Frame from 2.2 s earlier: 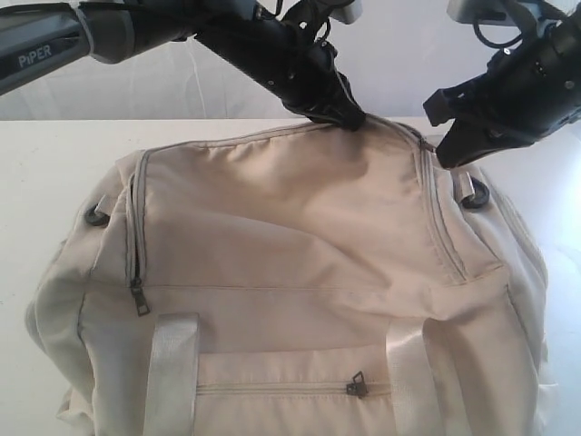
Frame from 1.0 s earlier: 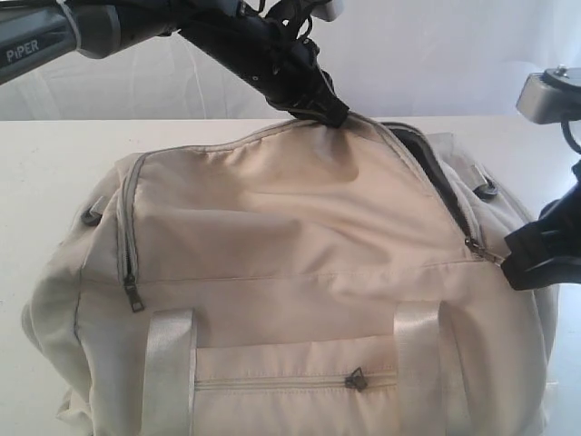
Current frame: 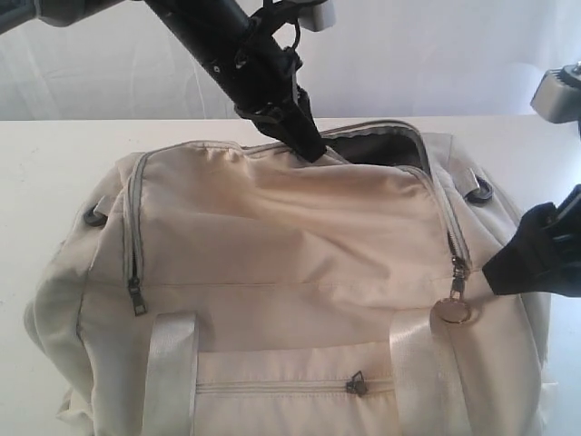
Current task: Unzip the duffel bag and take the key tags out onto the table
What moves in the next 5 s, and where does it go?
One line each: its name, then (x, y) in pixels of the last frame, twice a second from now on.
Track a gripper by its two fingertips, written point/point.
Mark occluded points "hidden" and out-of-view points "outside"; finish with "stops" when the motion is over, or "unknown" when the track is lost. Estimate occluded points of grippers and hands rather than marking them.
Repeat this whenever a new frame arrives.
robot's left gripper: (319, 151)/(323, 153) (330, 158)/(334, 160) outside outside outside (208, 290)/(233, 322) (134, 418)/outside outside (139, 305)/(169, 336) (124, 150)/(157, 177) (260, 191)/(288, 207)
robot's right gripper: (488, 281)/(544, 264) (511, 254)/(572, 235) (510, 242)/(558, 231) (481, 233)/(525, 229) (447, 231)/(487, 228) (363, 290)/(378, 287) (455, 404)/(455, 404) (480, 430)/(480, 430) (481, 300)/(481, 300) (561, 198)/(561, 198) outside

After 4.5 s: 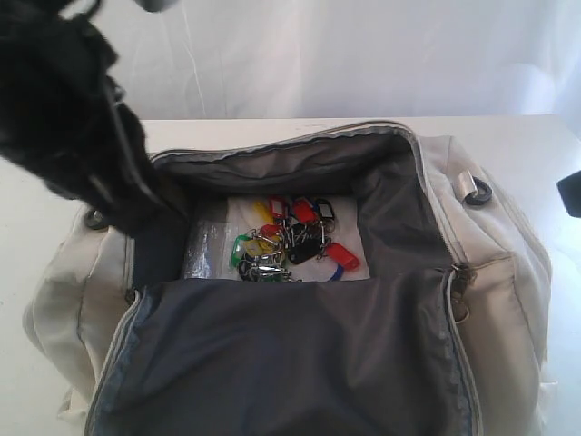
ring of colourful key tags: (292, 242) (292, 242) (291, 242) (296, 244) (291, 225) (292, 219) (297, 231) (297, 237) (296, 239) (298, 241) (305, 225)
robot's left gripper: (124, 150)/(157, 177) (260, 191)/(288, 207) (242, 227)/(298, 252) (269, 254)/(302, 265) (274, 200)/(296, 209) (270, 186)/(292, 196) (271, 203)/(291, 215) (275, 206)/(306, 225) (293, 215)/(322, 238) (305, 223)/(327, 246) (319, 152)/(330, 163)
robot's right gripper: (561, 198)/(561, 198) outside (551, 254)/(551, 254) stops

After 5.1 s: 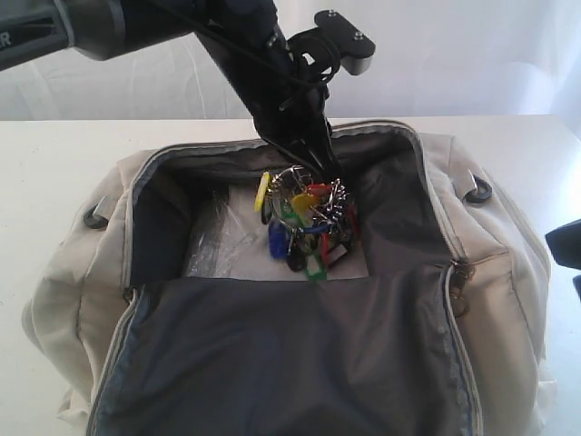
ring of colourful key tags: (307, 221) (303, 231) (299, 241) (304, 243) (305, 244) (300, 244) (296, 240) (300, 222) (300, 205) (268, 153) (234, 100)
robot's left gripper: (316, 150)/(328, 161) (316, 163)/(319, 168) (308, 182)/(338, 214) (308, 153)/(351, 178) (308, 211)/(342, 246) (310, 222)/(338, 250) (312, 205)/(321, 215) (316, 166)/(324, 177) (317, 140)/(323, 153) (313, 106)/(315, 123) outside/(246, 16)

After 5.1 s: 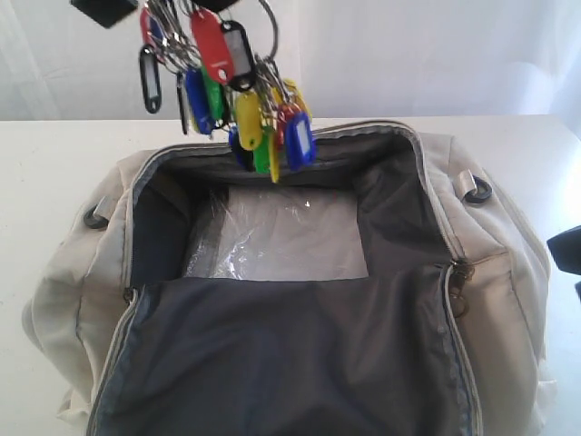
beige duffel bag: (290, 289) (290, 289) (290, 289) (292, 289) (293, 289) (300, 290) (307, 291) (307, 291) (294, 289) stops
ring of colourful key tags: (227, 89) (60, 129) (25, 225) (36, 251) (46, 276) (56, 285) stops
robot's left gripper: outside (21, 33)/(30, 48) outside/(10, 161) (54, 233)/(68, 237) (52, 239)/(97, 250) (88, 218)/(129, 225) (150, 247)/(185, 259) (119, 172)/(155, 189) (18, 40)/(43, 50) outside outside

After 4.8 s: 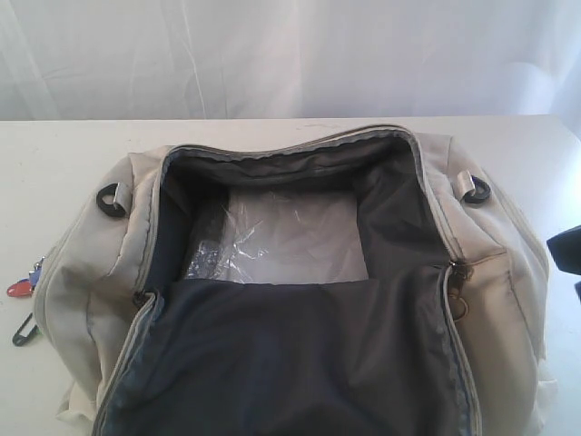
robot's right gripper: (552, 255)/(552, 255) (552, 255)/(552, 255) (552, 255)/(552, 255) (552, 255)/(552, 255) (552, 255)/(552, 255) (552, 255)/(552, 255) (552, 255)/(552, 255) (552, 255)/(552, 255) (552, 255)/(552, 255) (557, 252)/(557, 252) outside

